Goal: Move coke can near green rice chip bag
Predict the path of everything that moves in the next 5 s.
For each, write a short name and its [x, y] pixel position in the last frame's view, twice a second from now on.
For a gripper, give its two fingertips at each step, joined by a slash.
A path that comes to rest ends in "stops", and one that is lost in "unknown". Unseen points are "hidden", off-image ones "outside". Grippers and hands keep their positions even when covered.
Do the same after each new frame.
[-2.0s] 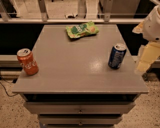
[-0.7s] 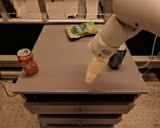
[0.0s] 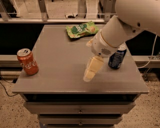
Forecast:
red coke can: [28, 62] [28, 62] [28, 62] [28, 62] [28, 62] [28, 62] [28, 62] [37, 55] [54, 43] [55, 42] [62, 35]
robot gripper: [86, 80]/[87, 45] [70, 76]/[74, 44] [52, 73]/[58, 42] [39, 75]/[46, 45] [26, 77]/[35, 47] [20, 76]/[30, 48] [17, 70]/[25, 52] [27, 60]/[35, 45] [44, 47]/[52, 34] [46, 45]/[54, 32] [54, 40]/[61, 25]

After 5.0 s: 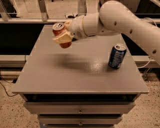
red coke can: [62, 35] [76, 26] [89, 22] [94, 21] [99, 23] [100, 24] [100, 26] [100, 27] [99, 28] stops
robot gripper: [54, 40]/[61, 25] [68, 30]/[76, 17] [81, 25]/[89, 13] [87, 24]/[94, 13] [92, 24]/[99, 14] [94, 26]/[101, 16] [94, 28]/[101, 19] [93, 29]/[100, 20] [92, 29]/[100, 22] [91, 32]/[103, 21] [92, 35]/[108, 18]

